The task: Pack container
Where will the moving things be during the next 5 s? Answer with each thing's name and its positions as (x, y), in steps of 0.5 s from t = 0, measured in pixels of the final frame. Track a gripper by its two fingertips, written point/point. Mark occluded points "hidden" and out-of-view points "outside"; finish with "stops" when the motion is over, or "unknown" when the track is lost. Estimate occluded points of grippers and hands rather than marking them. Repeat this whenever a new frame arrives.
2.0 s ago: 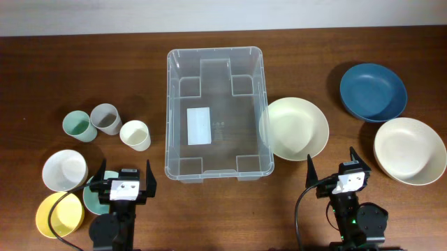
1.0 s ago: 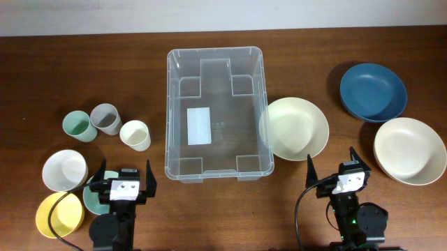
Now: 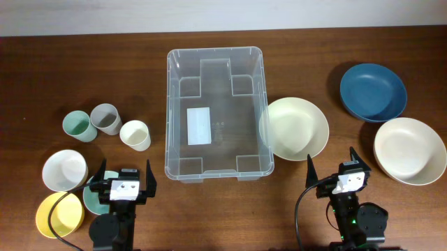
large pale cream bowl: (294, 129) (294, 129) (294, 129) (294, 129) (294, 129) (294, 129) (294, 129) (293, 129) (311, 95) (268, 69) (217, 88)
robot's right gripper: (310, 156)/(347, 149) (310, 156)/(347, 149) (312, 147)/(348, 144) (321, 120)/(353, 131) (309, 129)/(334, 144) (306, 130)/(323, 143) (310, 138)/(320, 146) (315, 145)/(315, 145) (337, 110)/(337, 110) (287, 68)/(287, 68) (247, 92)/(247, 92)

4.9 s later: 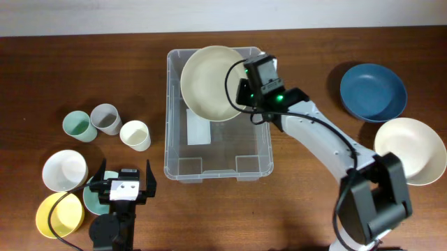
large pale cream bowl: (217, 84) (218, 106) stops
large blue bowl: (373, 92) (373, 92) (373, 92) (373, 92) (373, 92) (379, 91) (384, 82) (268, 51) (222, 80) (221, 100) (220, 108)
robot's right gripper: (247, 89)/(247, 89) (243, 96)/(252, 98) (280, 48)/(308, 46) (337, 80)/(368, 77) (336, 98)/(364, 96) (346, 95)/(353, 95) (349, 90)/(350, 90) (246, 60)/(246, 60) (203, 112)/(207, 104) (252, 63)/(264, 57) (380, 105)/(403, 116)

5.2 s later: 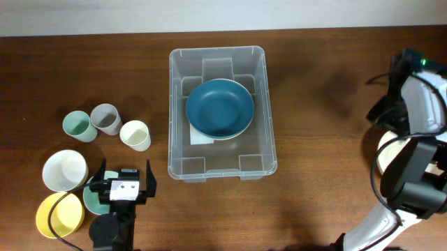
large beige bowl: (412, 160) (412, 160) (408, 142) (383, 115) (281, 99) (220, 94) (219, 107) stops
robot's left gripper: (107, 159)/(147, 161) (107, 159)/(147, 161) (107, 159)/(147, 161) (107, 159)/(147, 161) (107, 159)/(147, 161) (107, 159)/(147, 161) (107, 159)/(146, 161) (94, 149)/(136, 147) (117, 115)/(152, 114) (134, 127)/(158, 125) (143, 136)/(158, 135)
robot's right gripper: (378, 129)/(399, 141) (374, 147)/(392, 160) (384, 155)/(384, 156) (347, 77)/(347, 77) (215, 98)/(215, 98) (203, 126)/(211, 105) (353, 65)/(383, 78) (373, 99)/(401, 116) (353, 132)/(380, 146) stops

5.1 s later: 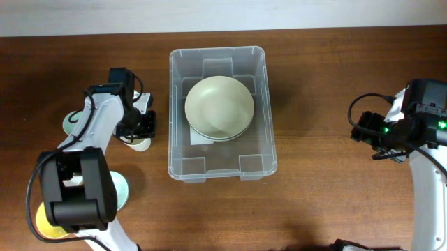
cream cup: (135, 135) (140, 103) (226, 120) (243, 141) (245, 151) (241, 153) stops
gray cup: hidden (107, 119) (107, 119) (107, 119) (107, 119) (107, 119) (107, 119) (110, 116) (113, 112) (117, 108) (117, 108)
robot's left gripper: (147, 136)/(154, 135) (153, 106)/(153, 106) (245, 120)/(245, 120) (253, 141)/(253, 141) (252, 150)/(268, 151) (206, 105)/(230, 105) (93, 107)/(126, 92) (101, 127)/(130, 116) (101, 121)/(129, 110) (107, 108)/(136, 99) (112, 98)/(141, 91)

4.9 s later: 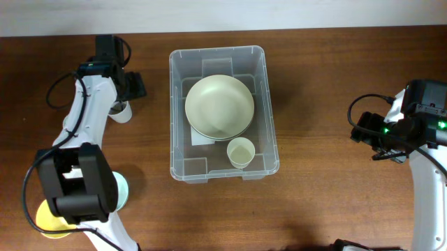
gray cup: (117, 108) (118, 109) hidden hidden (251, 147) (245, 151) stops
robot's left gripper: (109, 98)/(138, 91) (132, 105)/(134, 104) (154, 81)/(154, 81) (248, 123)/(249, 123) (263, 149)/(264, 149) (253, 146)/(263, 149) (213, 130)/(232, 134) (82, 108)/(111, 97) (94, 120)/(98, 118) (104, 106)/(105, 106) (211, 93)/(211, 93)

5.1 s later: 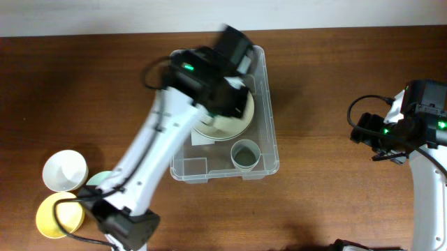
small mint green bowl: (105, 193) (105, 193) (105, 193) (105, 193) (105, 193) (108, 185) (130, 175) (162, 166) (195, 157) (201, 155) (201, 155)
robot's left gripper: (230, 105)/(230, 105) (261, 143)/(262, 144) (234, 132)/(258, 142) (101, 119)/(134, 107) (113, 177)/(139, 162) (132, 179)/(134, 178) (133, 105)/(133, 105) (219, 136)/(219, 136) (208, 153)/(226, 157) (59, 138)/(86, 116) (71, 176)/(90, 157)

